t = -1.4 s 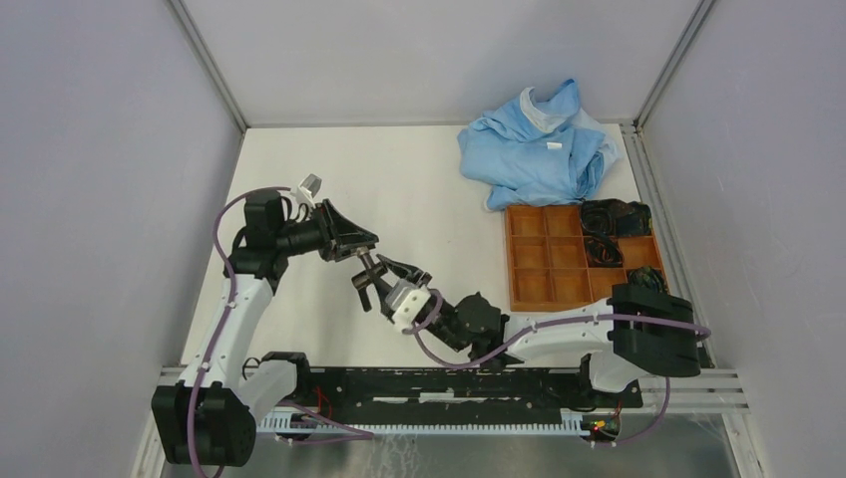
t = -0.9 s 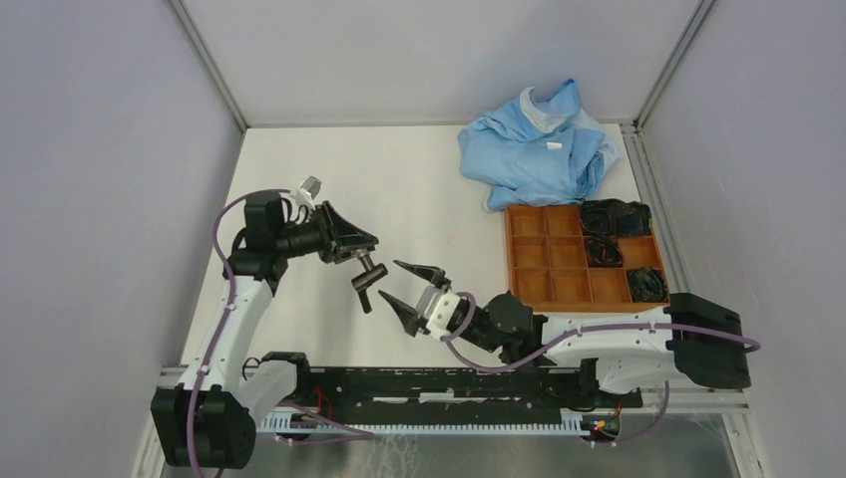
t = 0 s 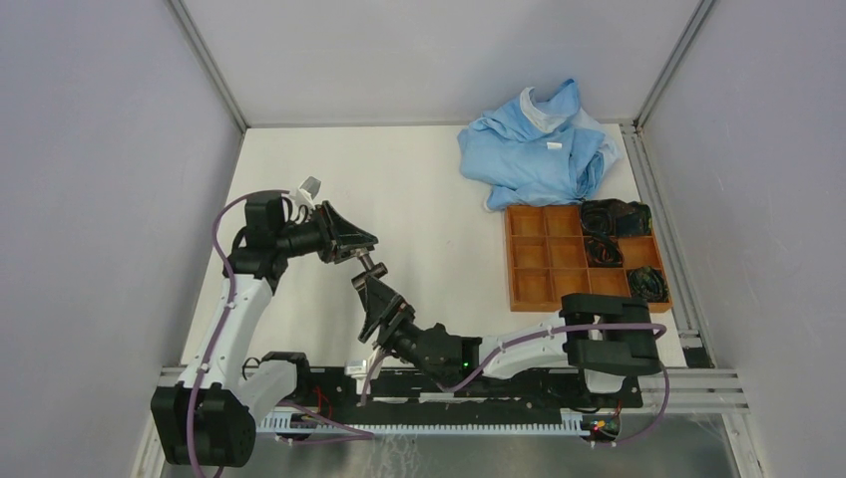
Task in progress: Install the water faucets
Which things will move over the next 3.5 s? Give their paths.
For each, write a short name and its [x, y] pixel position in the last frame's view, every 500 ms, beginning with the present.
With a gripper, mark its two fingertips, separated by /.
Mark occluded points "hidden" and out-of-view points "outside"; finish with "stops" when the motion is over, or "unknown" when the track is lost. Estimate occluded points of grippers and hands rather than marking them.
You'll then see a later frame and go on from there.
dark metal faucet: [368, 276] [369, 274] [370, 272] [373, 266] [375, 261] [379, 253] [381, 240] [378, 236]
robot's left gripper: [373, 244]/[376, 239] [373, 243]/[376, 237] [373, 241]/[376, 235] [369, 234]/[371, 228] [368, 237]/[371, 232] [373, 239]/[377, 233] [352, 198]/[374, 181] [311, 206]/[342, 196]
robot's right gripper: [375, 287]/[365, 276] [367, 270]/[365, 267] [366, 269]/[370, 262] [400, 239]/[401, 238] [403, 246]/[415, 238] [443, 280]/[471, 264] [470, 297]/[504, 281] [468, 254]/[509, 243]

